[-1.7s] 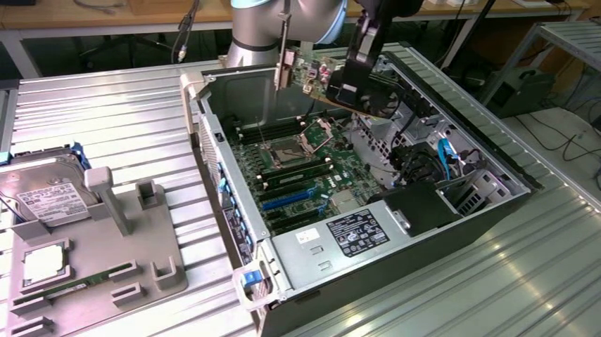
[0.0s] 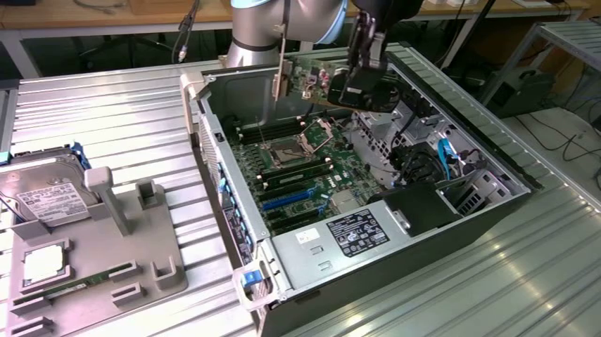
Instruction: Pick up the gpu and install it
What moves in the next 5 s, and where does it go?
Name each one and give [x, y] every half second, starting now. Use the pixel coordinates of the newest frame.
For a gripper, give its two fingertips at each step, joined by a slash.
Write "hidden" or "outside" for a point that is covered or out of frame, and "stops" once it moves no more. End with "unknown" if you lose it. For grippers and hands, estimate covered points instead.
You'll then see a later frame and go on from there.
graphics card with black fan: [338, 86] [338, 87] [338, 88] [338, 89] [337, 90] [336, 92] [336, 93] [335, 95] [334, 96] stops

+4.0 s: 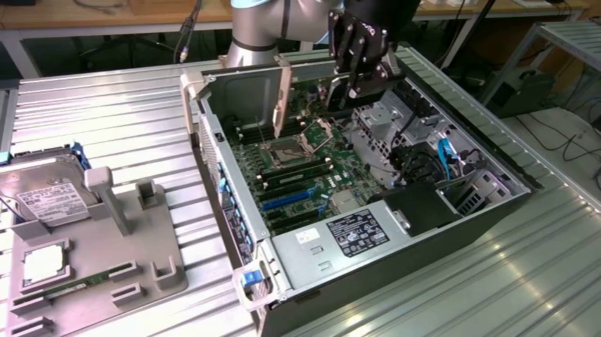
graphics card with black fan: [334, 96] [334, 98] [334, 100] [333, 103] [332, 108] [331, 114] [331, 119] [330, 121] stops
gripper: [340, 96]/[346, 105] [340, 97]/[346, 106] [339, 99]/[345, 108] [339, 101]/[345, 111] [337, 106]/[343, 116] [335, 113]/[340, 123] [333, 120]/[338, 129] [333, 121]/[338, 130] stops

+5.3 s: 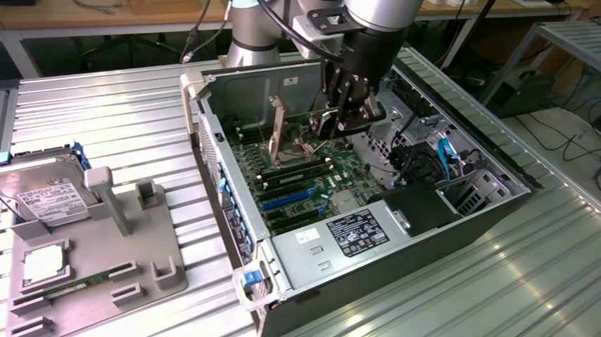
graphics card with black fan: [329, 125] [328, 127] [327, 128] [327, 130] [326, 131] [326, 133] [325, 135] [324, 137] [324, 139] stops
gripper: [331, 126]/[336, 135] [330, 128]/[336, 137] [330, 129]/[335, 138] [330, 130]/[335, 139] [329, 132]/[335, 141] [329, 133]/[334, 142] [329, 135]/[334, 144] [328, 137]/[333, 146] [328, 140]/[333, 149] stops

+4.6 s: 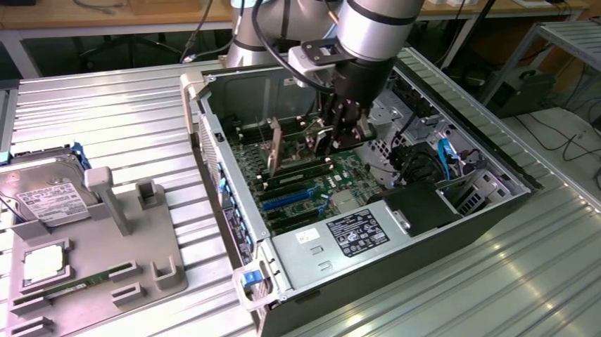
graphics card with black fan: [323, 141] [322, 143] [322, 145] [321, 146] [320, 148] [320, 150] [319, 153] [317, 156] [315, 159] [313, 162] [310, 166]
gripper: [327, 142]/[332, 151] [326, 144]/[331, 153] [326, 146]/[331, 155] [325, 148]/[330, 156] [325, 149]/[330, 158] [324, 151]/[329, 160] [324, 152]/[329, 161] [323, 156]/[328, 164] [321, 159]/[325, 168] [318, 161]/[323, 170] [315, 165]/[320, 174]

